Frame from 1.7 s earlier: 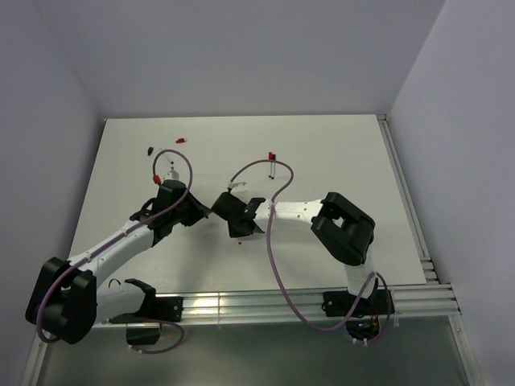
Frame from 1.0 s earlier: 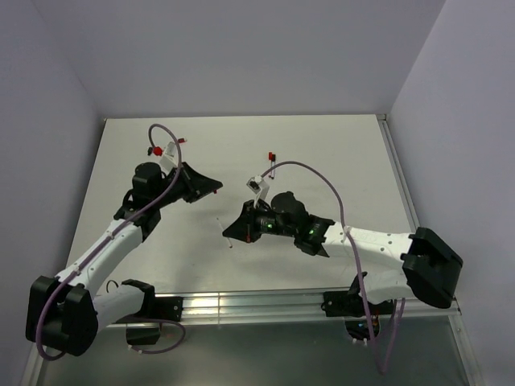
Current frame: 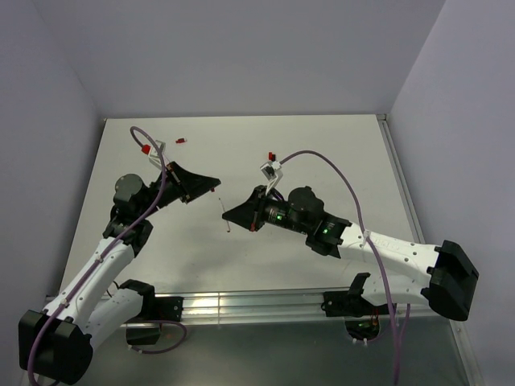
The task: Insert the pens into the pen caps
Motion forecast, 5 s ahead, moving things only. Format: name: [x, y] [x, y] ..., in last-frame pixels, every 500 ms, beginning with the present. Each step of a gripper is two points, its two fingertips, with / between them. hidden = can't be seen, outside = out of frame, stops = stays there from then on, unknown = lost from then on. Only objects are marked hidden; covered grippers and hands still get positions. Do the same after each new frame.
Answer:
red pen cap: [212, 186] [214, 186] [215, 186] [216, 187] [217, 189] [219, 191] [222, 193] [224, 193] [224, 193] [224, 193] hidden
robot's left gripper: [218, 180]/[218, 180] [220, 180]/[220, 179] [223, 181]/[223, 180] [223, 181]/[223, 181] [224, 183]/[224, 182] [226, 185]/[226, 185] [228, 187]/[228, 187] [229, 190]/[230, 189] [229, 189]/[230, 188] [229, 190]/[229, 189] [232, 194]/[233, 192]

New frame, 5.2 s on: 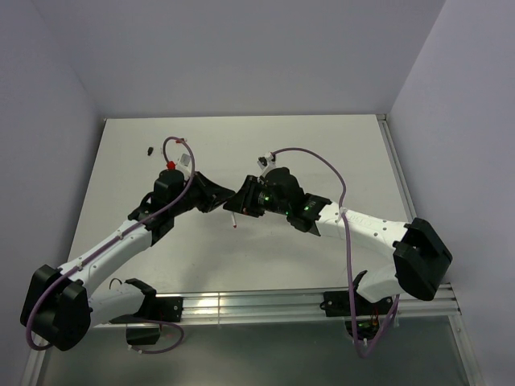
white pen with red tip: [232, 212] [233, 210] [226, 219] [216, 233] [218, 222] [220, 215] [220, 213] [219, 211] [217, 217] stops
red pen cap: hidden [229, 195] [228, 194] [228, 194] [205, 188] [207, 194] [210, 201] [212, 209] [212, 216] [214, 221] [216, 219]
robot's left gripper: [233, 194]/[233, 193] [233, 191]/[234, 190] [233, 190]/[233, 189] [231, 190]/[232, 189] [204, 186]/[205, 185] [208, 194]/[209, 194] [212, 200]/[213, 200] [214, 206]/[216, 206] [212, 214]/[214, 213] [216, 219]/[217, 219] [217, 217]/[218, 216]
robot's right gripper: [224, 206]/[228, 207] [224, 206]/[228, 207] [225, 210]/[230, 211] [226, 211]/[231, 212] [231, 221]/[236, 222] [232, 228]/[235, 228] [225, 221]/[227, 222] [228, 220]/[229, 220] [224, 212]/[225, 212] stops

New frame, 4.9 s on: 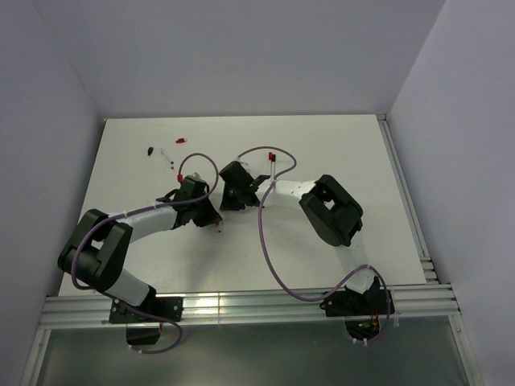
white pen with red tip: [218, 219] [218, 219] [217, 219] [217, 219] [217, 219] [217, 219] [217, 219] [219, 216] [222, 211] [226, 206] [234, 205]
red pen cap: [216, 221] [215, 213] [214, 205] [213, 202] [213, 203] [213, 204] hidden hidden hidden hidden hidden
robot's left gripper: [218, 219]/[219, 218] [214, 213]/[215, 213] [212, 205]/[214, 204] [210, 201]/[218, 199] [207, 201]/[217, 199] [199, 205]/[215, 200] [203, 203]/[217, 199] [206, 219]/[218, 217] [215, 217]/[215, 217] [227, 200]/[227, 200] [235, 200]/[235, 200]
robot's right gripper: [223, 208]/[223, 209] [232, 210]/[233, 210] [236, 211]/[238, 211] [235, 211]/[239, 211] [234, 211]/[237, 211] [233, 210]/[237, 210] [234, 208]/[238, 208] [239, 204]/[243, 204] [243, 209]/[247, 209] [234, 217]/[240, 217] [229, 215]/[236, 214]

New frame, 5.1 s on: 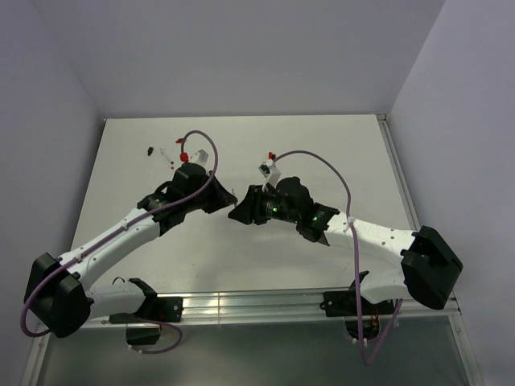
white pen with red tip: [236, 204] [234, 203] [237, 202] [239, 202] [241, 203] [245, 204] [254, 205] [263, 207] [270, 209] [273, 210] [275, 213]
robot's left gripper: [235, 199]/[235, 199] [232, 197]/[232, 197] [235, 196]/[235, 196] [239, 197]/[239, 197] [240, 199]/[240, 199] [241, 200]/[241, 200] [215, 182]/[224, 178] [201, 201]/[206, 198] [204, 190]/[217, 188] [200, 190]/[214, 195] [198, 191]/[212, 196]
robot's right gripper: [229, 215]/[236, 213] [232, 212]/[239, 211] [232, 215]/[240, 214] [231, 214]/[237, 213] [232, 212]/[236, 212] [235, 213]/[236, 212] [240, 212]/[241, 212] [256, 215]/[257, 215] [263, 217]/[264, 216] [265, 220]/[266, 220] [267, 222]/[269, 222]

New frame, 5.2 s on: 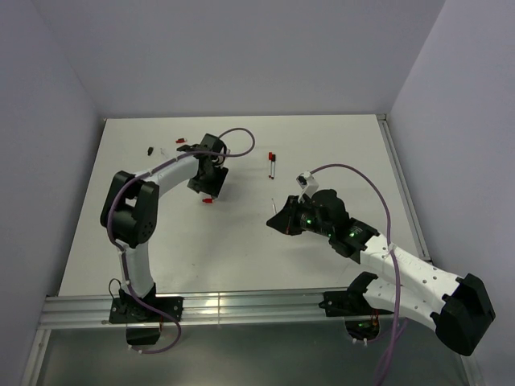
white pen with red tip: [276, 214] [277, 214] [277, 214] [277, 214] [277, 214] [277, 214] [277, 214] [276, 214] [266, 215] [247, 205] [239, 195]
red pen cap: [208, 200] [208, 200] [208, 200] [208, 205] [207, 206] [207, 206] [207, 206] [208, 206] [226, 198] [233, 174] [233, 166]
robot's left gripper: [199, 192]/[214, 197] [200, 193]/[213, 198] [201, 195]/[214, 200] [202, 196]/[214, 201] [204, 200]/[215, 203] [204, 201]/[214, 202] [202, 203]/[210, 204] [207, 204]/[210, 205] [223, 203]/[223, 203] [236, 166]/[236, 166] [234, 163]/[234, 162]
robot's right gripper: [268, 222]/[269, 222] [269, 222]/[270, 222] [269, 222]/[270, 222] [269, 223]/[270, 222] [269, 223]/[270, 223] [269, 222]/[270, 222] [269, 222]/[270, 222] [269, 223]/[270, 223] [259, 225]/[260, 225] [237, 211]/[237, 211] [230, 202]/[231, 202]

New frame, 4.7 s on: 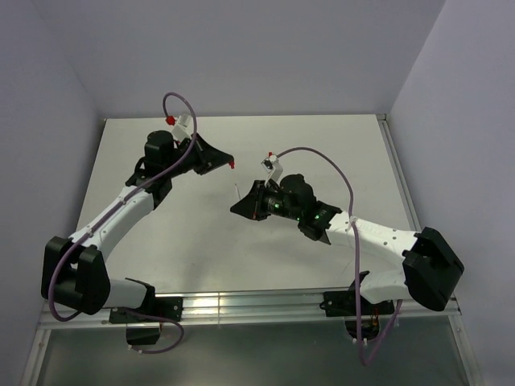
white pen with red tip: [240, 199] [238, 192] [239, 190] [240, 189] [239, 189] [240, 187] [241, 183] [245, 181] [251, 180] [258, 178] [259, 177]
red pen cap: [232, 163] [234, 167] [235, 169] [236, 171] [235, 174] [236, 172] [238, 169] [241, 166] [248, 165] [254, 164] [255, 163]
robot's left gripper: [232, 158]/[232, 158] [234, 162]/[234, 162] [236, 163]/[236, 163] [237, 165]/[237, 165] [240, 166]/[240, 166] [235, 172]/[235, 172] [236, 165]/[236, 165] [242, 164]/[242, 164] [248, 164]/[248, 164] [255, 163]/[255, 163] [256, 162]/[256, 162]
robot's right gripper: [232, 209]/[233, 209] [230, 201]/[231, 201] [230, 200]/[231, 200] [232, 199]/[233, 199] [234, 196]/[235, 196] [228, 202]/[228, 202] [230, 194]/[230, 194] [237, 191]/[238, 191] [245, 190]/[247, 190] [253, 189]/[254, 188] [255, 188]/[256, 187]

